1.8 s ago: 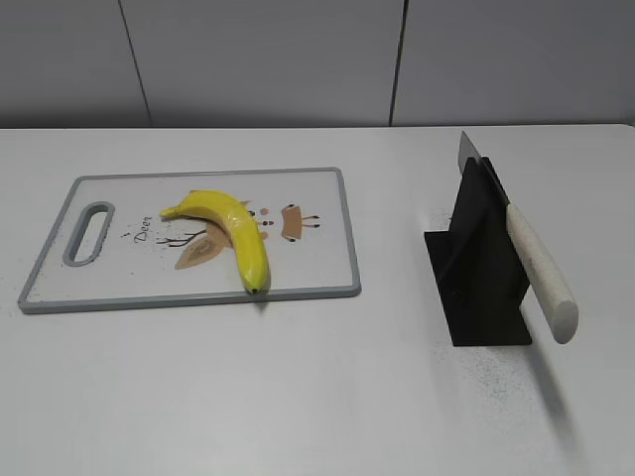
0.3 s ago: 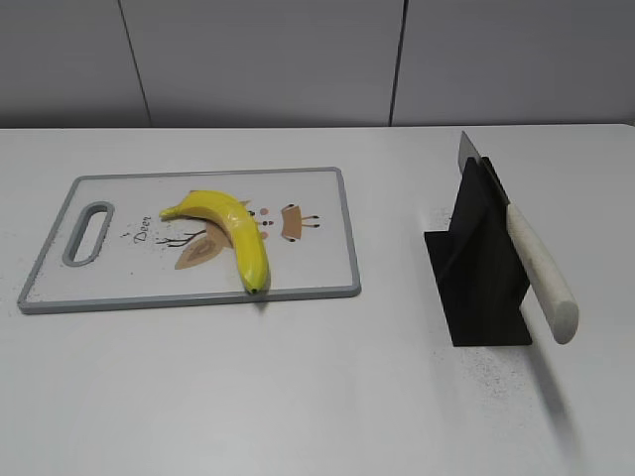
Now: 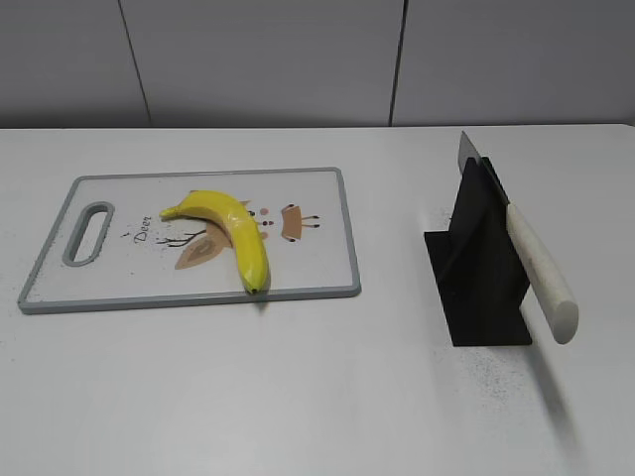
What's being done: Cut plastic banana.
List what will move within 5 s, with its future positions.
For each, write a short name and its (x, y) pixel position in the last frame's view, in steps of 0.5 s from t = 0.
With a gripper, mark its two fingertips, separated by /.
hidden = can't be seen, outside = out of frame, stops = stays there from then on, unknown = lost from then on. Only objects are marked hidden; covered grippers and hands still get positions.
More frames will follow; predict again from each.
white-handled knife: (518, 235) (518, 235) (518, 235) (519, 237) (527, 209) (540, 110) (501, 37) (398, 79) (295, 122) (274, 118) (266, 130)
robot's left gripper: outside outside outside outside outside outside outside outside (96, 43)/(103, 101) (161, 100)/(160, 150) (171, 151)/(171, 151)
robot's right gripper: outside outside (528, 269)/(598, 266) (521, 301)/(548, 300) (526, 278)/(552, 279) (546, 147)/(573, 149) (499, 56)/(517, 47) (450, 110)/(450, 96) (399, 130)/(397, 117) (358, 135)/(356, 122) (350, 138)/(348, 125)

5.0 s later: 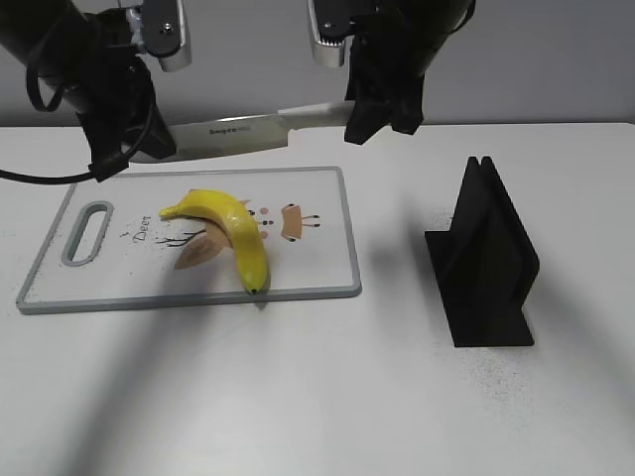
white-handled knife: (266, 130) (278, 207) (275, 165) (272, 139) (270, 134) (279, 115) (353, 21) (425, 9) (482, 95) (539, 185) (554, 206)
robot's left gripper: (171, 151)/(171, 151) (200, 238)/(200, 238) (188, 214)/(188, 214) (174, 159)/(174, 160) (188, 121)/(194, 171) (93, 39)/(131, 87) outside outside outside stops
robot's right gripper: (350, 138)/(348, 125) (352, 225)/(350, 215) (353, 205)/(351, 194) (354, 153)/(352, 140) (357, 153)/(355, 141) (360, 144)/(363, 134) (377, 62)/(392, 58) (419, 46)/(439, 46) (501, 131)/(525, 131) (549, 243)/(575, 244) (554, 272)/(580, 275)

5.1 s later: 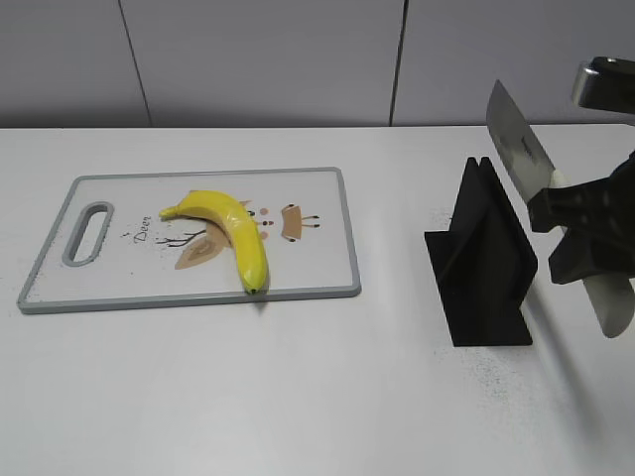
white-handled knife: (558, 208) (548, 203) (539, 211) (537, 205) (536, 209) (530, 237) (526, 248) stops
robot's right gripper: (559, 268)/(585, 271) (547, 262)/(572, 266) (539, 280)/(563, 281) (544, 270)/(569, 270) (542, 276)/(566, 276) (537, 299)/(561, 299) (509, 298)/(592, 299) (598, 207)/outside outside outside outside

